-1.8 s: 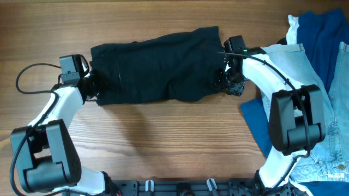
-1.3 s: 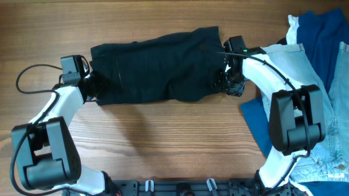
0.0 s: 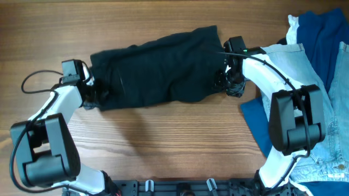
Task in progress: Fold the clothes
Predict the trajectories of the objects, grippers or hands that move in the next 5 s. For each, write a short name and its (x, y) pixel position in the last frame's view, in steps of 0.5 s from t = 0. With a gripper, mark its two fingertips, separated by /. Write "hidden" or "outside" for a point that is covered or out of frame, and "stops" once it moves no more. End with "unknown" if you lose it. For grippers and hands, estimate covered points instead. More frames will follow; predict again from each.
black shorts: (159, 71) (159, 78) (159, 85) (161, 86) (148, 82) (141, 85) (137, 89) (142, 83) (151, 78) (160, 78) (161, 79)
robot's left gripper: (106, 95)/(106, 95) (102, 124)/(102, 124) (84, 126)/(102, 107) (105, 113)/(108, 109) (93, 89)/(93, 89) (93, 79)/(94, 78) (93, 73)/(93, 73) (93, 71)/(93, 71) (128, 52)/(128, 52) (164, 61)/(164, 61) (148, 59)/(156, 56)
robot's right gripper: (214, 89)/(229, 94) (216, 89)/(230, 96) (216, 68)/(233, 75) (213, 58)/(231, 62) (191, 59)/(192, 59) (127, 108)/(127, 108) (160, 71)/(160, 71) (197, 91)/(197, 91) (190, 96)/(190, 96) (190, 97)/(190, 97) (215, 64)/(217, 64)

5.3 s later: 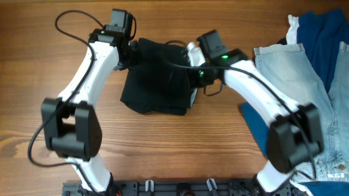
black shorts: (160, 78) (160, 83) (160, 85) (161, 85) (122, 83) (73, 80) (53, 78) stops
robot's left gripper: (129, 62)/(137, 59) (126, 103)/(137, 100) (117, 80)/(140, 72) (118, 81)/(137, 76) (92, 83)/(92, 83) (27, 100)/(28, 96) (21, 101)/(36, 78) (93, 92)/(119, 83) (80, 113)/(110, 104) (77, 129)/(108, 121) (77, 130)/(108, 121)
robot's right gripper: (181, 84)/(182, 83) (184, 103)/(186, 103) (203, 69)/(211, 69) (207, 61)/(217, 61) (208, 61)/(217, 61) (209, 65)/(218, 65) (201, 59)/(221, 59) (230, 64)/(255, 71) (234, 82)/(263, 85) (245, 88)/(274, 92) (246, 100)/(277, 96)

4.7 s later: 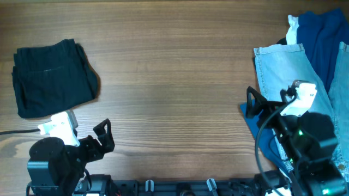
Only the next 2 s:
robot's left gripper: (77, 130)/(108, 121) (77, 130)/(108, 121) (77, 130)/(108, 121) (77, 130)/(108, 121) (82, 117)/(110, 110)
robot's right gripper: (249, 88)/(280, 91) (242, 101)/(273, 94) (238, 104)/(267, 98) stops

